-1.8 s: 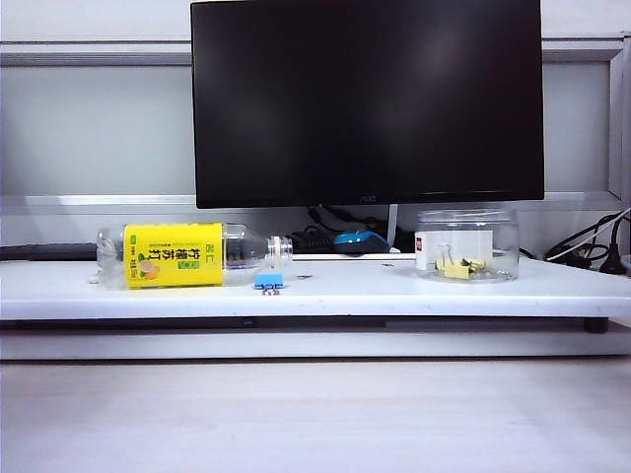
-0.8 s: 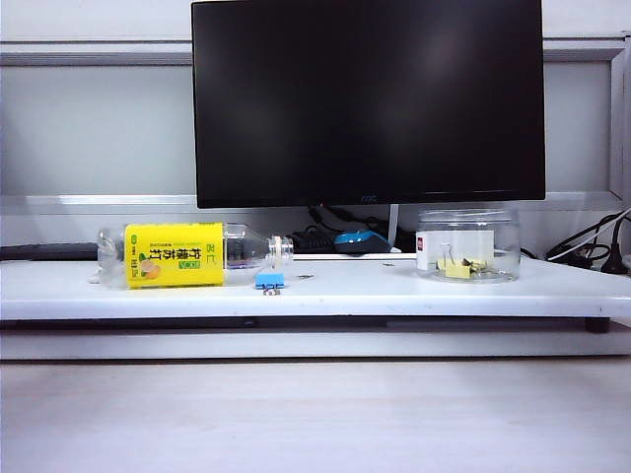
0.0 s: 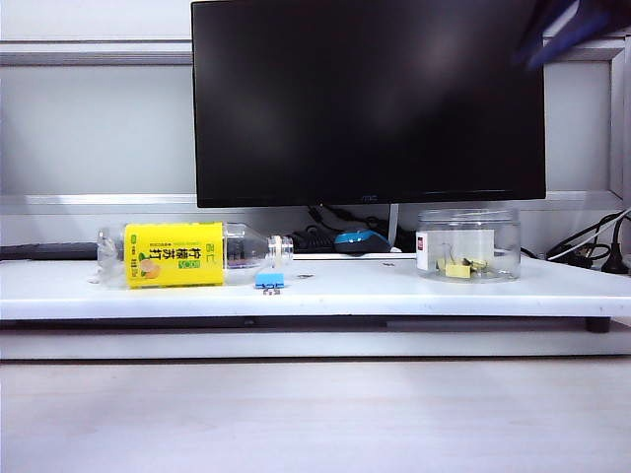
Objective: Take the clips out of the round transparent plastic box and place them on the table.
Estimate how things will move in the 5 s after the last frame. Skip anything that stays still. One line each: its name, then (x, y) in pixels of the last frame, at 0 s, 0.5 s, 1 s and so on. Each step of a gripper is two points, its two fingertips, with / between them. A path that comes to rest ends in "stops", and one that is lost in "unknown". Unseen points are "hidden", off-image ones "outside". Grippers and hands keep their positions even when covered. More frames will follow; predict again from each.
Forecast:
yellow binder clip: (457, 270) (457, 270) (457, 270) (457, 270) (458, 270) (465, 269) (472, 268) stops
robot's left gripper: outside outside outside (213, 12)/outside (265, 66)/(305, 44) (252, 94)/(294, 76) (253, 94)/(295, 76) (253, 94)/(295, 76) (290, 72)/(330, 43) (305, 60)/(344, 25) (306, 60)/(343, 26)
robot's right gripper: (517, 53)/(530, 62) (426, 136)/(440, 146) (436, 179)/(450, 184) (435, 192)/(452, 198) (440, 207)/(459, 212) (437, 224)/(462, 230) (433, 231)/(459, 237) (432, 238)/(458, 243) (439, 226)/(465, 230) (451, 224)/(477, 227) (447, 228)/(465, 230)

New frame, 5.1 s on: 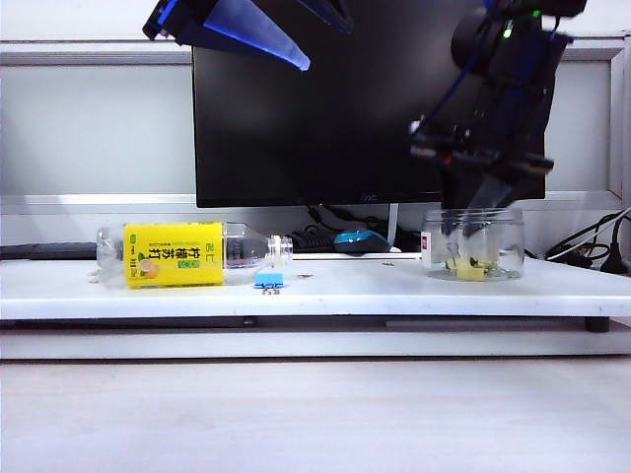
yellow binder clip: (483, 264) (485, 264) (481, 265) (478, 265) (476, 264) (475, 264) (475, 264) (477, 264) (480, 260) (486, 256) (485, 233)
yellow binder clip: (457, 263) (460, 263) (456, 263) (447, 261) (437, 259) (436, 259) (436, 259) (440, 259) (449, 259) stops
yellow binder clip: (470, 273) (473, 274) (469, 274) (469, 274) (468, 274) (468, 274) (468, 274) (473, 274) (486, 274) stops
robot's left gripper: (306, 60)/(343, 26) (303, 66)/(341, 33) (301, 68)/(339, 35) stops
robot's right gripper: (447, 233)/(465, 234) (441, 247)/(459, 249) (443, 255)/(452, 255) (449, 263)/(450, 263) (442, 223)/(448, 224) (456, 229)/(468, 229) (460, 239)/(474, 239) (463, 250)/(478, 250) (462, 263)/(474, 263) (467, 264)/(471, 264) (467, 237)/(468, 237)

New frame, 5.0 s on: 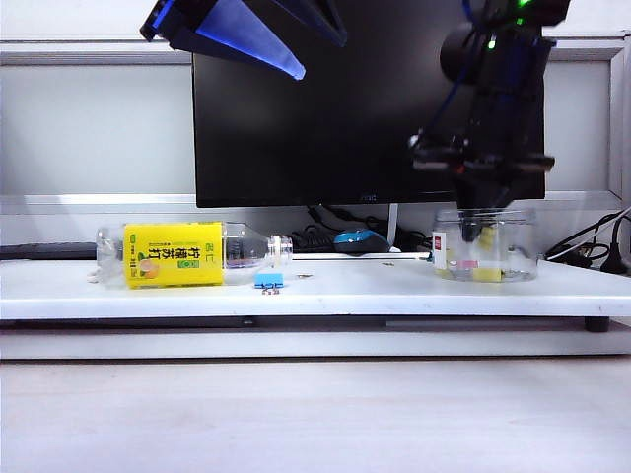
yellow binder clip: (486, 236) (461, 213) (414, 213) (377, 217) (374, 248) (412, 264) (420, 266) (420, 266) (420, 266) (417, 266) (410, 266)
robot's left gripper: (301, 69)/(338, 39) (288, 85)/(324, 60) (282, 91)/(318, 67) (290, 108)/(327, 87) (323, 76)/(359, 48) (348, 46)/(384, 19) (359, 34)/(394, 7) (368, 59)/(404, 30) (369, 60)/(405, 31) (366, 65)/(402, 36) (366, 65)/(402, 36)
robot's right gripper: (468, 240)/(468, 240) (440, 195)/(441, 195) (359, 164)/(360, 164) (357, 213)/(358, 213) (355, 220)/(360, 222) (355, 211)/(362, 213) (445, 155)/(452, 156) (460, 177)/(469, 179) (452, 211)/(461, 214) (440, 236)/(450, 239) (434, 266)/(443, 269)

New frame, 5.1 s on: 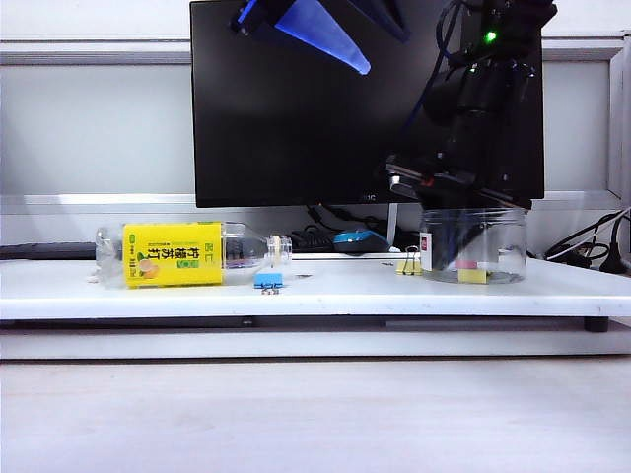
yellow binder clip: (435, 259) (433, 254) (436, 201) (396, 154) (356, 174) (357, 218) (322, 270) stops
robot's left gripper: (366, 65)/(402, 37) (363, 66)/(398, 40) (362, 68)/(397, 42) (360, 72)/(395, 46) (355, 79)/(390, 54) (355, 79)/(390, 54) (355, 79)/(390, 54) (344, 93)/(378, 69) (339, 98)/(374, 74) (356, 82)/(390, 59) (373, 99)/(405, 75)
robot's right gripper: (434, 267)/(439, 269) (437, 268)/(437, 268) (443, 209)/(443, 209) (391, 147)/(392, 147) (364, 213)/(364, 213) (357, 217)/(361, 220) (353, 215)/(364, 221) (403, 152)/(415, 156) (456, 166)/(470, 168) (466, 55)/(478, 58) outside

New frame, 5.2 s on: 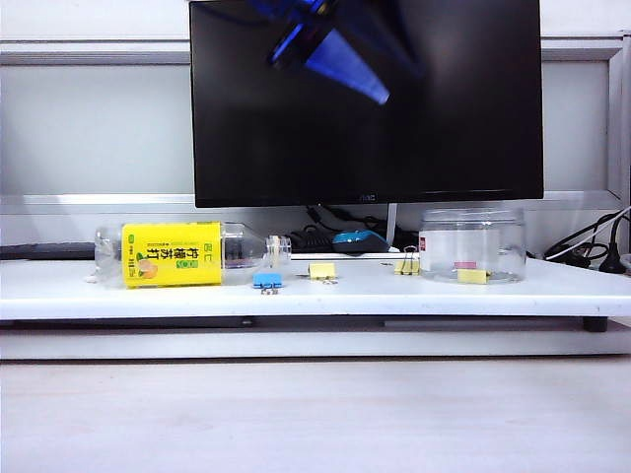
round transparent plastic box: (473, 245) (473, 245) (473, 245) (473, 245) (473, 245) (473, 245) (453, 245) (428, 246) (413, 246) stops
yellow binder clip: (407, 266) (407, 266) (407, 266) (407, 266) (407, 266) (407, 266) (393, 266) (378, 267) (371, 268) stops
yellow binder clip: (473, 276) (473, 276) (473, 276) (473, 276) (473, 276) (473, 276) (450, 276) (422, 276) (407, 277) stops
robot's left gripper: (389, 91)/(421, 68) (417, 137)/(448, 118) (408, 145)/(437, 137) (440, 150)/(470, 140) (456, 185)/(487, 181) (464, 200)/(494, 198) (450, 224)/(479, 227) (411, 232)/(438, 238) (398, 151)/(423, 148) (395, 194)/(419, 190) (406, 215)/(430, 212)

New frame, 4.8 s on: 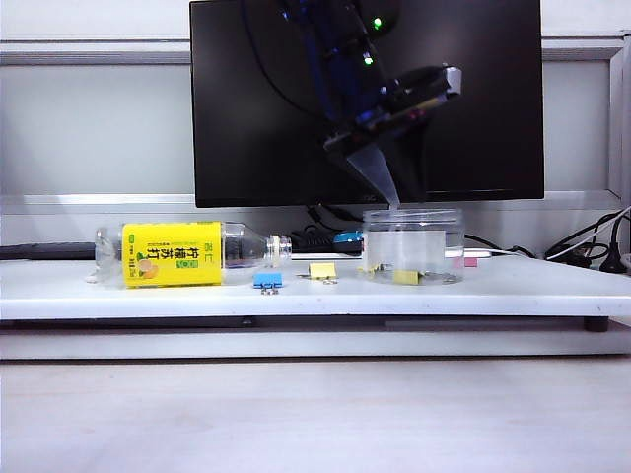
round transparent plastic box: (413, 246) (413, 246) (413, 246) (405, 247) (390, 247) (386, 247) (382, 247) (362, 248) stops
yellow binder clip: (322, 270) (322, 270) (322, 270) (322, 270) (322, 270) (321, 270) (318, 270) (300, 271) stops
yellow binder clip: (407, 277) (407, 277) (407, 277) (399, 277) (383, 278) (379, 278) (375, 279) (352, 281) stops
robot's left gripper: (400, 205)/(424, 201) (405, 216)/(430, 214) (422, 217)/(449, 214) (411, 237)/(437, 236) (386, 243)/(411, 244) (378, 246)/(403, 247) (379, 250)/(403, 251) (375, 264)/(399, 266) (371, 265)/(385, 267) (364, 231)/(377, 232) (355, 239)/(368, 239)

